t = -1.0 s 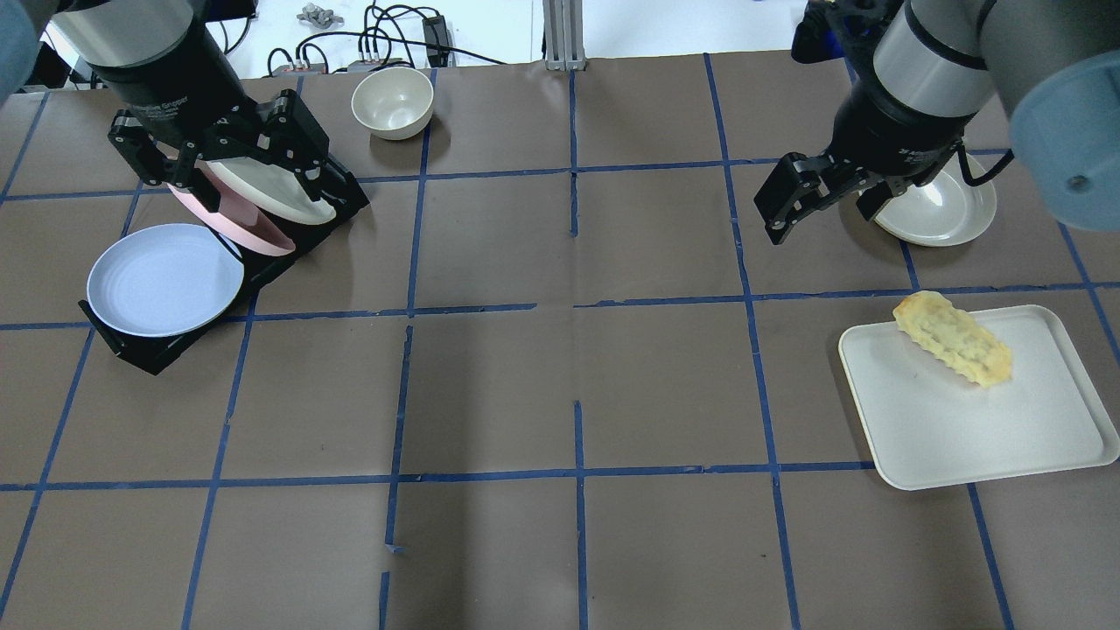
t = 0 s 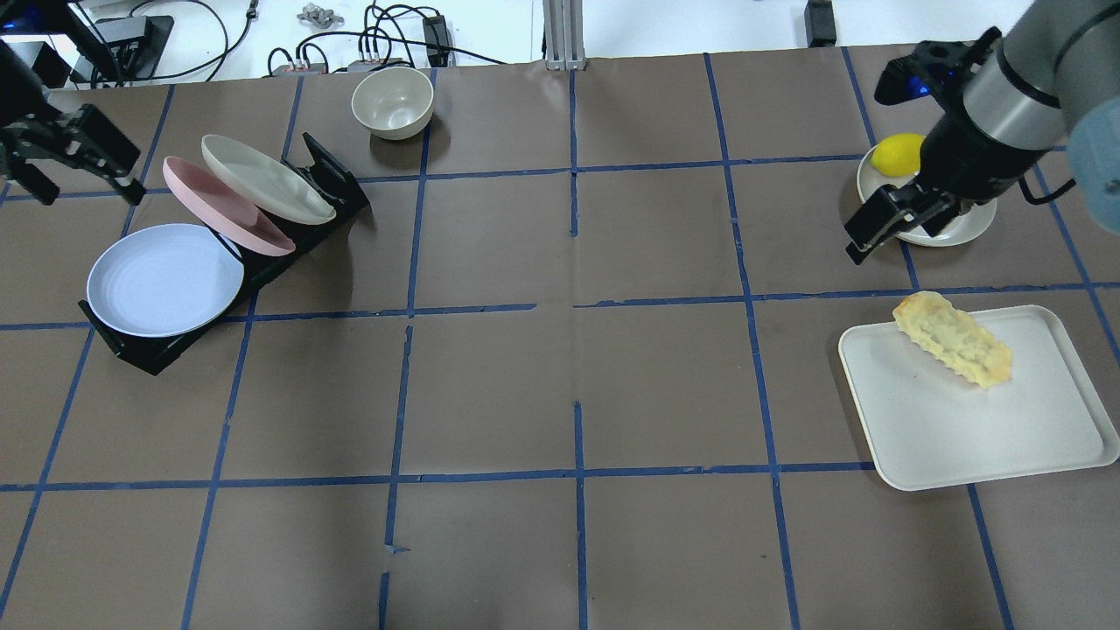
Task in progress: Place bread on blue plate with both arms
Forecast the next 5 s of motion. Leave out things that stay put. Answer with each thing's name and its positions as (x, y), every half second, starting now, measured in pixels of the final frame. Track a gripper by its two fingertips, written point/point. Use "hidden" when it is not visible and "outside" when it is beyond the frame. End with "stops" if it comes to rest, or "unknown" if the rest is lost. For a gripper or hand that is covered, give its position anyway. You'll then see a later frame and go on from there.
blue plate: (165, 280) (165, 280) (165, 280) (158, 278) (144, 272) (129, 267) (86, 265) (105, 250) (245, 244) (433, 254) (527, 280)
yellow bread: (954, 340) (954, 340) (954, 340) (950, 325) (941, 291) (931, 258) (892, 244) (851, 258) (836, 269) stops
robot's left gripper: (58, 198)/(138, 198) outside/(47, 224) (40, 245)/(86, 244) (81, 271)/(118, 267) (100, 282)/(123, 279) (88, 264)/(92, 263) (14, 253)/(18, 253) outside/(2, 227) (169, 213)/(174, 214) (360, 231)/(365, 232) (459, 265)/(464, 265)
robot's right gripper: (853, 256)/(921, 231) (897, 299)/(950, 269) (924, 328)/(966, 299) (920, 361)/(954, 339) (950, 338)/(961, 333) (935, 269)/(942, 267) (880, 238)/(889, 236) (820, 254)/(830, 252) (815, 263)/(825, 261) stops

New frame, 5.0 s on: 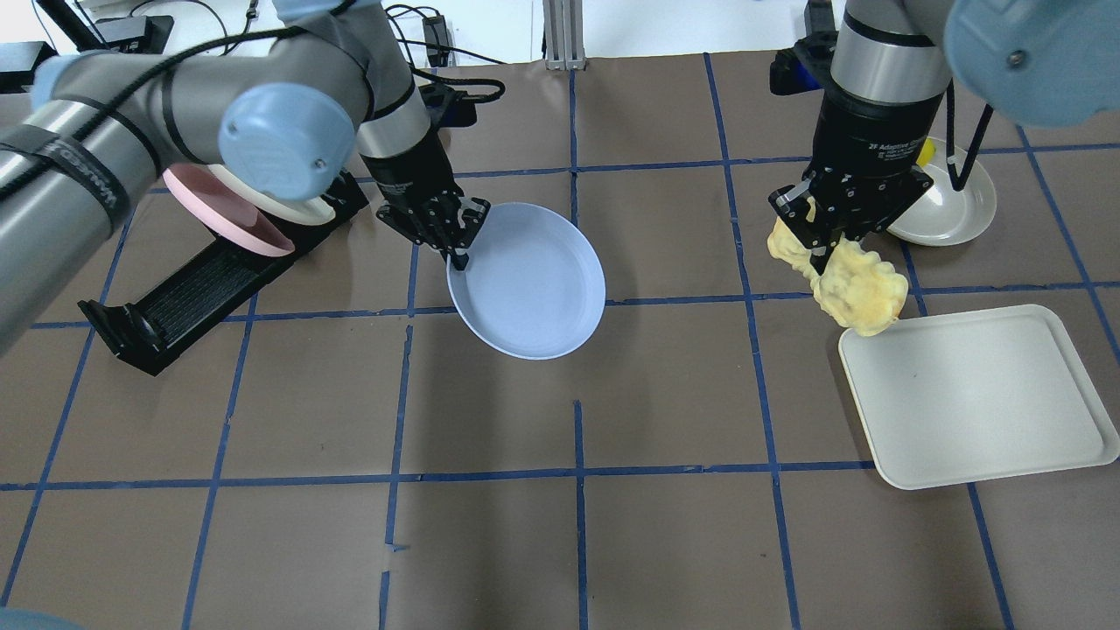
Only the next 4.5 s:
blue plate: (527, 280) (570, 305) (581, 331) stops
yellow bread: (840, 277) (839, 278) (831, 275) (746, 282) (661, 289) (621, 298) (610, 294) (608, 291) stops
robot's left gripper: (459, 265)/(464, 265) (508, 295)/(513, 295) (503, 303)/(526, 303) (409, 250)/(472, 241) (294, 243)/(373, 239) (256, 218)/(343, 217) (223, 201)/(315, 204) (232, 209)/(324, 207) (247, 225)/(340, 211) (246, 213)/(338, 203)
robot's right gripper: (820, 270)/(829, 268) (821, 273)/(830, 271) (810, 269)/(819, 267) (722, 252)/(730, 250) (630, 276)/(641, 273) (604, 291)/(616, 287) (590, 289)/(602, 285) (566, 282)/(619, 262) (576, 270)/(635, 247) (641, 236)/(707, 214)

